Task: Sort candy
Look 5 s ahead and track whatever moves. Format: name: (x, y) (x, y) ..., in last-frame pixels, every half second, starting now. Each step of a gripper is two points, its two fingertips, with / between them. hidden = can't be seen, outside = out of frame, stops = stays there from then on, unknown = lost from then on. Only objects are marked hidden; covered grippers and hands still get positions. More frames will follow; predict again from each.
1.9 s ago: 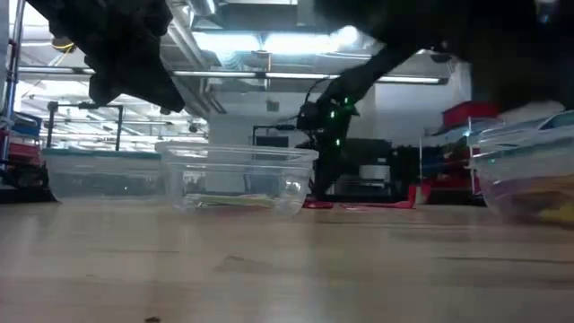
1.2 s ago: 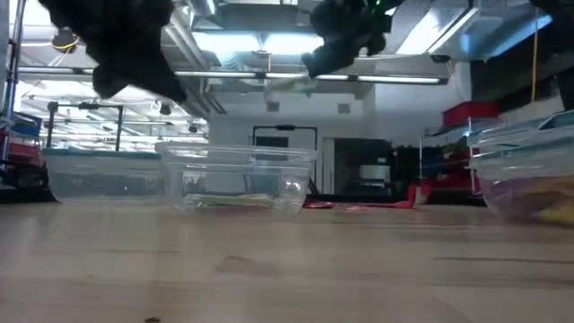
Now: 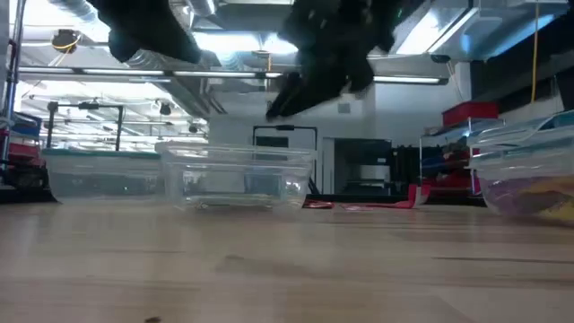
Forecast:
left gripper: (196, 63)/(200, 57) (185, 100)/(189, 94) (185, 100)/(189, 95) (163, 132)/(168, 127) (146, 150)/(151, 145) (142, 162)/(148, 156) (145, 162)/(150, 157) (146, 161)/(151, 155) stops
right gripper: (269, 119)/(282, 112) (361, 63)/(357, 57) outside outside outside outside outside outside outside outside outside

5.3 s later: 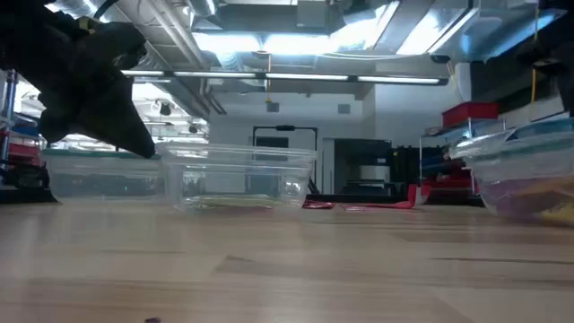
yellow-green candy packet: (230, 199) (230, 199) (230, 199) (230, 199) (230, 199) (230, 199) (230, 199) (231, 199) (233, 200) (234, 200) (190, 201)
clear plastic container: (238, 178) (238, 178) (238, 178) (238, 178) (238, 178) (238, 178) (238, 178) (239, 177) (239, 177) (240, 177) (193, 176)
clear lid with teal rim: (531, 139) (494, 162) (478, 171) (465, 171) (438, 169) (416, 169) (411, 174) (405, 186) (399, 198) (393, 210) (378, 210)
left gripper: (149, 158)/(154, 153) (150, 157)/(155, 151) (151, 156)/(155, 151) (151, 156)/(155, 151) (151, 156)/(155, 150) (151, 155)/(155, 150) (151, 155)/(155, 150) (154, 153)/(159, 147) (158, 150)/(162, 144) (161, 148)/(166, 141) (164, 143)/(168, 138)
right gripper: outside outside outside outside outside (498, 153)/(481, 136) (480, 120)/(473, 114) (475, 155)/(456, 144) (470, 190)/(440, 175) (465, 224)/(423, 205) (451, 220)/(424, 206)

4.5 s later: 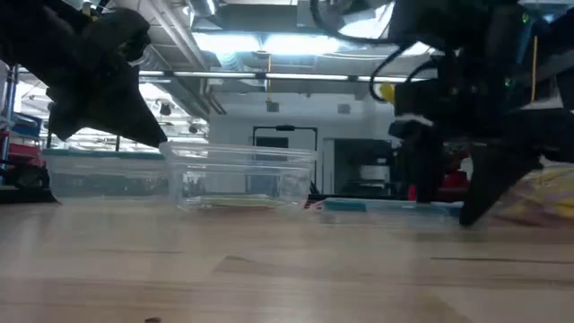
yellow-green candy packet: (234, 200) (190, 201) (147, 201) (147, 201) (147, 201) (150, 201) (165, 201) (174, 201) stops
clear plastic container: (240, 177) (193, 176) (149, 176) (149, 176) (146, 176) (149, 176) (164, 175) (174, 175) stops
clear lid with teal rim: (393, 210) (378, 210) (384, 211) (364, 139) (336, 208) (336, 208) (349, 208) (362, 202) (363, 203) (361, 206) (358, 206)
left gripper: (161, 148)/(166, 141) (164, 143)/(168, 138) (168, 138)/(171, 135) (170, 62)/(175, 57) (18, 118)/(29, 114) (35, 175)/(45, 167) (60, 196)/(70, 189) (70, 196)/(81, 190) (74, 196)/(85, 189) (80, 194)/(90, 188) (84, 192)/(93, 187)
right gripper: (465, 224)/(423, 205) (451, 220)/(424, 206) (463, 214)/(450, 207) (439, 144)/(428, 135) (407, 119)/(400, 114) (348, 192)/(337, 177) (320, 218)/(313, 203) (340, 185)/(335, 176) (359, 159)/(352, 153) (349, 176)/(343, 167) (328, 208)/(323, 197)

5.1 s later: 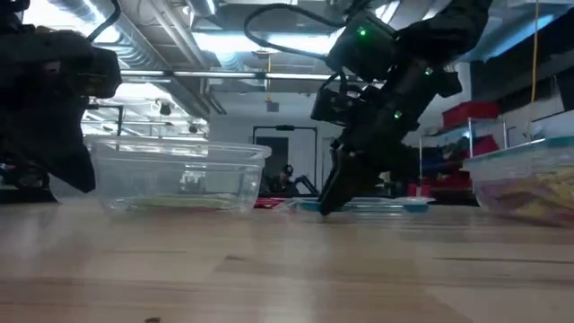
yellow-green candy packet: (178, 201) (178, 201) (178, 201) (163, 201) stops
clear plastic container: (178, 175) (178, 175) (178, 175) (161, 175) stops
clear lid with teal rim: (357, 206) (378, 201) (373, 206) (377, 222) (379, 229) (381, 235) (382, 235) (386, 214) (380, 111) (371, 31) (368, 80)
left gripper: (85, 192)/(94, 187) (74, 193)/(84, 187) (99, 65)/(104, 60) (247, 21)/(255, 15) (232, 73)/(242, 68) (236, 137)/(246, 132) (297, 221)/(307, 217) (300, 223)/(310, 219) outside (39, 49)/(46, 44) (67, 139)/(73, 124)
right gripper: (324, 214)/(319, 203) (350, 186)/(346, 180) (346, 193)/(343, 188) (294, 167)/(291, 161) (370, 183)/(359, 179) (424, 198)/(409, 195) (398, 209)/(387, 203) (401, 208)/(392, 199) outside outside (399, 58)/(390, 49)

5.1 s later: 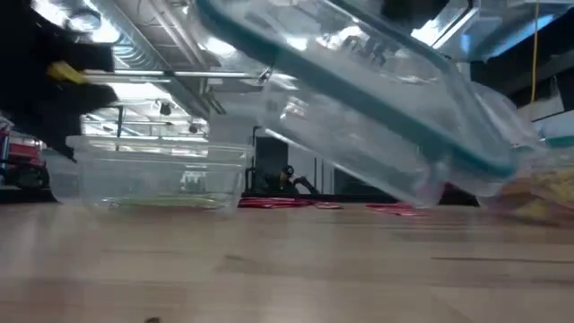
yellow-green candy packet: (163, 201) (220, 208) (229, 209) (233, 209) (232, 209) (235, 209) (260, 208) (265, 208) (266, 209) stops
clear plastic container: (161, 175) (229, 177) (247, 177) (255, 178) (253, 178) (249, 177) (267, 177) (273, 177) (285, 177) (292, 177) (294, 177)
clear lid with teal rim: (368, 94) (323, 108) (300, 44) (269, 50) (250, 113) (248, 120) (262, 125) (272, 128) (285, 129) (294, 131) (296, 131)
left gripper: (74, 161)/(80, 144) (143, 148)/(157, 135) (195, 119)/(202, 111) (182, 122)/(187, 117) (138, 158)/(143, 153) (140, 188)/(146, 182) (152, 212)/(158, 205) (149, 203)/(155, 197) (154, 201)/(160, 194) (163, 185)/(169, 176) (166, 198)/(174, 189)
right gripper: (399, 58)/(390, 49) (361, 97)/(350, 90) (356, 99)/(340, 92) (349, 122)/(331, 117) (335, 125)/(326, 121) (331, 131)/(323, 127) (331, 134)/(323, 130) (339, 134)/(330, 130) (349, 133)/(338, 129) (377, 130)/(365, 126) (404, 187)/(396, 181)

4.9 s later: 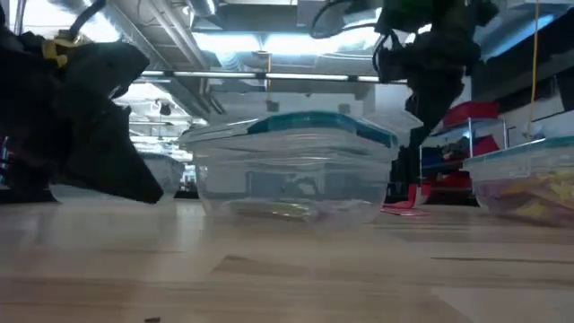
yellow-green candy packet: (268, 209) (277, 209) (300, 194) (299, 201) (297, 207) (296, 210) (296, 210) (321, 213) (314, 212) (301, 212) (267, 214)
clear plastic container: (292, 177) (299, 177) (312, 151) (313, 161) (314, 172) (315, 176) (315, 176) (320, 175) (315, 175) (301, 177) (271, 178)
clear lid with teal rim: (294, 131) (301, 132) (318, 100) (318, 111) (318, 121) (318, 126) (318, 126) (326, 115) (321, 114) (306, 116) (274, 109)
left gripper: (154, 203)/(162, 194) (213, 179)/(219, 169) (219, 120)/(225, 110) (210, 124)/(217, 114) (202, 128)/(209, 119) (195, 104)/(202, 94) (196, 137)/(205, 130) (221, 123)/(228, 113) (219, 76)/(226, 66) (212, 71)/(219, 62) (211, 69)/(218, 60)
right gripper: (405, 183)/(397, 177) (397, 203)/(391, 197) (414, 184)/(405, 179) (415, 190)/(407, 185) (415, 196)/(408, 191) (416, 194)/(409, 188) (419, 209)/(412, 204) (425, 203)/(417, 197) (420, 199)/(413, 194) (412, 188)/(404, 183) (397, 203)/(390, 197)

